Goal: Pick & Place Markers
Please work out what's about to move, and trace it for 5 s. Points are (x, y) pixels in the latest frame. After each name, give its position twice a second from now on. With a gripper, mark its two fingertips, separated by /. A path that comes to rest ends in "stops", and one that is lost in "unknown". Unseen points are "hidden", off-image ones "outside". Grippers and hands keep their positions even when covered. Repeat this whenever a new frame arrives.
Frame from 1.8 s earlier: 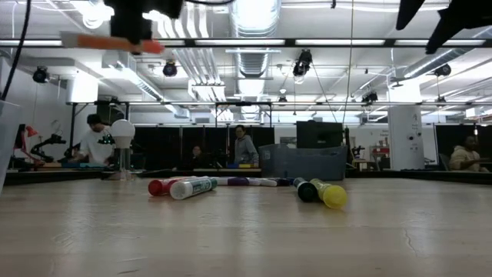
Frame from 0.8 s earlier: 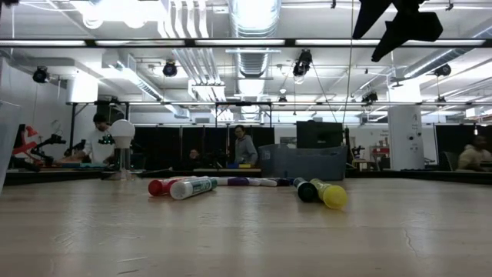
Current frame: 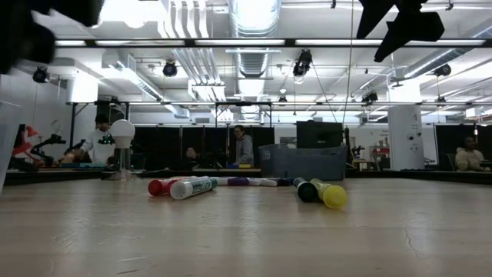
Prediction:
red marker: (169, 185) (169, 185) (169, 185) (163, 185) (147, 160) (115, 99) (55, 46) (4, 18) hidden hidden hidden
pinkish-red marker: (183, 185) (183, 185) (187, 185) (206, 186) (233, 188) (255, 189) (263, 189) (258, 189) stops
green marker: (193, 188) (193, 188) (196, 188) (228, 189) (279, 191) (296, 192) (295, 192) (288, 192) stops
black marker: (305, 190) (305, 190) (305, 190) (305, 190) (310, 190) (322, 190) (326, 190) (321, 190) (315, 190) stops
yellow marker: (329, 193) (329, 193) (329, 193) (329, 193) (335, 193) (352, 193) (361, 194) (354, 194) (345, 193) stops
robot's left gripper: (7, 67)/outside (164, 111)/(175, 102) (175, 161)/(187, 156) (173, 185)/(184, 184) (157, 170)/(160, 169) (136, 95)/(138, 93) (82, 52)/(83, 49) outside outside outside (173, 49)/(188, 31)
robot's right gripper: (360, 41)/(376, 60) (357, 42)/(374, 60) (356, 43)/(373, 60) (357, 44)/(373, 61) (356, 44)/(372, 61) (353, 48)/(368, 63) (347, 54)/(363, 67) (346, 57)/(361, 69) (348, 57)/(361, 69) (357, 54)/(364, 67) (358, 50)/(369, 67)

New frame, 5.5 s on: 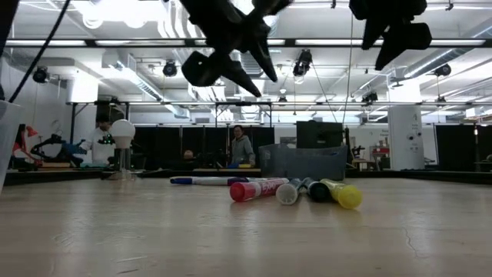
pinkish-red marker: (259, 189) (259, 189) (252, 188) (241, 187) (188, 68) hidden hidden hidden hidden hidden hidden
black marker: (316, 190) (316, 190) (323, 190) (335, 190) stops
yellow marker: (341, 193) (341, 193) (349, 193) (362, 194) stops
robot's left gripper: (258, 93)/(272, 81) (265, 142)/(285, 133) (250, 187)/(272, 184) (226, 192)/(232, 192) (192, 74)/(195, 70) outside outside outside outside (90, 22)/outside outside
robot's right gripper: (364, 50)/(376, 68) (437, 64)/(435, 75) (439, 48)/(439, 63) (426, 43)/(431, 59) (409, 42)/(415, 58) (405, 57)/(409, 70) (397, 61)/(402, 74) (399, 60)/(404, 74) (380, 49)/(383, 66) (331, 38)/(344, 62) (319, 104)/(339, 121)

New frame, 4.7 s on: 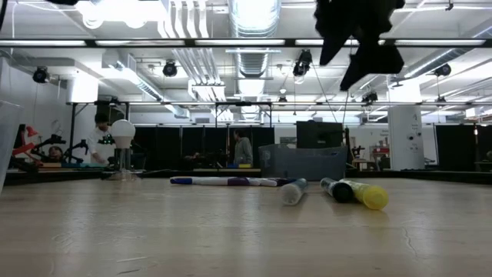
green marker: (293, 192) (291, 192) (292, 192) (293, 192) (281, 192) (271, 192) (277, 192) (281, 192) (281, 192) (281, 192) (237, 191)
black marker: (337, 190) (337, 190) (337, 190) (337, 191) (344, 190) (352, 189) (351, 189) (351, 189) (351, 189) (351, 189) (285, 103)
yellow marker: (364, 194) (364, 194) (364, 194) (369, 193) (420, 191) (472, 188) (480, 187) (486, 185) stops
robot's right gripper: (324, 65)/(342, 87) (315, 127)/(336, 143) (316, 170)/(337, 177) (324, 181)/(340, 188) (309, 180)/(313, 182) (295, 145)/(295, 145) (312, 130)/(317, 139) (318, 155)/(324, 162) (342, 180)/(345, 185) (347, 200)/(349, 203) (301, 160)/(303, 163)

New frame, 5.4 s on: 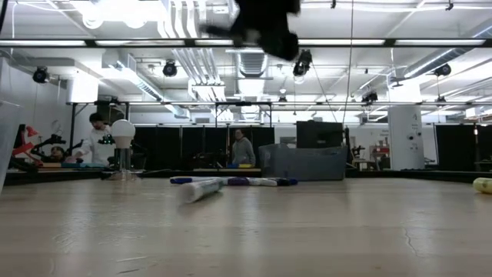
green marker: (201, 190) (158, 189) (122, 189) (132, 189) (142, 189) (133, 189) (120, 189) (128, 189) (140, 189) (127, 189) (128, 189)
robot's left gripper: outside outside outside outside outside outside outside outside (38, 79)/(35, 69) (158, 96)/(173, 87) (135, 146)/(151, 140)
robot's right gripper: (236, 40)/(238, 46) outside outside outside outside outside (236, 2)/(239, 17) outside/(238, 15) (235, 4)/(240, 19) outside/(273, 0) outside

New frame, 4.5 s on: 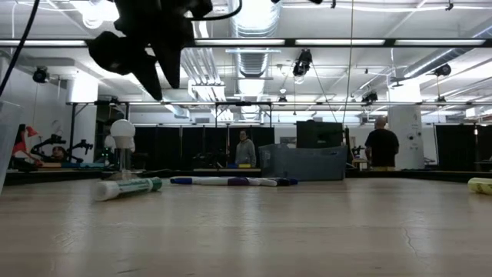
green marker: (127, 189) (128, 189) (134, 189) (101, 190) (48, 192) (27, 193) (23, 193) (52, 183) (104, 141) hidden hidden
robot's left gripper: (158, 96)/(173, 87) (135, 146)/(151, 140) (137, 168)/(154, 161) (138, 191)/(155, 187) (100, 155)/(113, 151) (21, 141)/(40, 142) (16, 186)/(45, 184) (60, 187)/(73, 186) (110, 167)/(116, 165) (112, 59)/(115, 54) outside
robot's right gripper: outside/(273, 0) outside outside outside outside outside outside outside outside outside outside/(290, 0)

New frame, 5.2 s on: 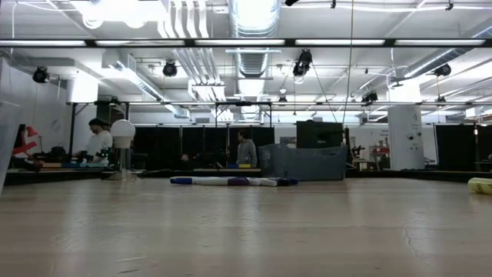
yellow marker: (483, 186) (483, 186) (483, 186) (483, 186) (483, 186) (483, 186) (473, 185) (460, 183) (452, 153) (457, 40) hidden
robot's left gripper: outside outside outside (163, 34)/(174, 13) (226, 7)/outside outside outside outside outside outside outside
robot's right gripper: outside/(288, 3) (292, 4)/(295, 11) (347, 48)/(352, 54) (443, 104)/(442, 108) (438, 133)/(455, 136) (442, 160)/(486, 159) (456, 198)/outside (435, 201)/(450, 200) (395, 169)/(402, 170) (466, 44)/(475, 45) outside

